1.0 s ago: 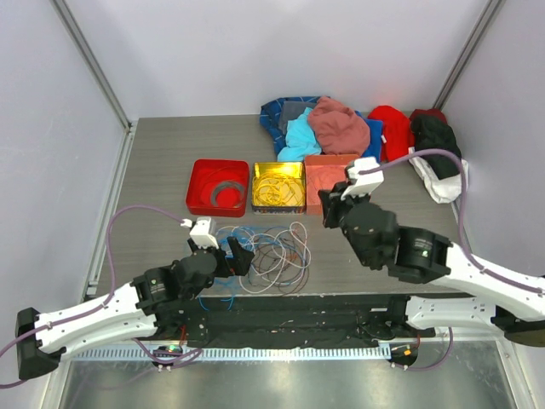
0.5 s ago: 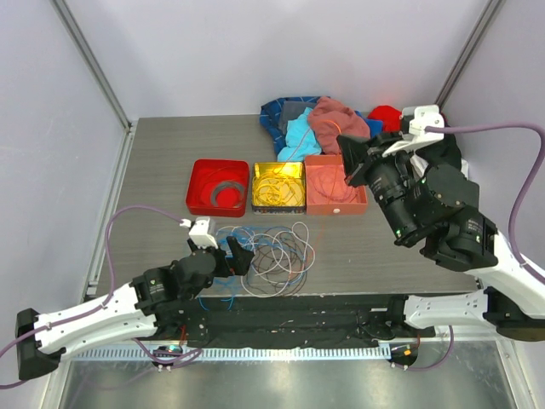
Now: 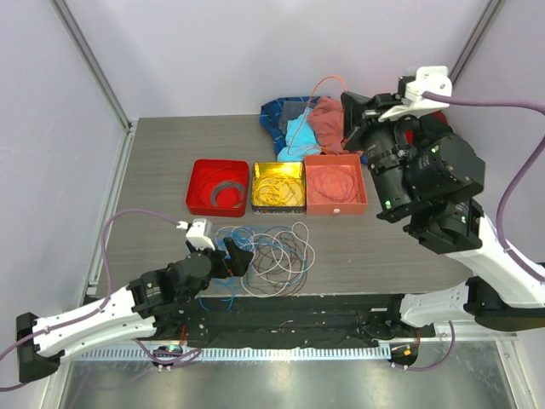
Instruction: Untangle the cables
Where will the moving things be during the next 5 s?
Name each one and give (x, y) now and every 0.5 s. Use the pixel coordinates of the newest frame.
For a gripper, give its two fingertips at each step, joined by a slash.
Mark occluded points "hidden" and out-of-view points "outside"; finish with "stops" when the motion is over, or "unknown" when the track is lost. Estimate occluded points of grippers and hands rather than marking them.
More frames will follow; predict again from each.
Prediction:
orange cable: (312, 121) (325, 123) (322, 136) (325, 158) (329, 177) (330, 183) stops
robot's right gripper: (347, 91)/(347, 91) (361, 79)/(361, 79) (354, 104)/(354, 104) (355, 137)/(355, 137) (352, 162)/(352, 162) (340, 178)/(342, 178) (335, 161)/(352, 164) (339, 174)/(360, 178) (332, 170)/(354, 171) (331, 163)/(355, 164) (344, 165)/(367, 168)

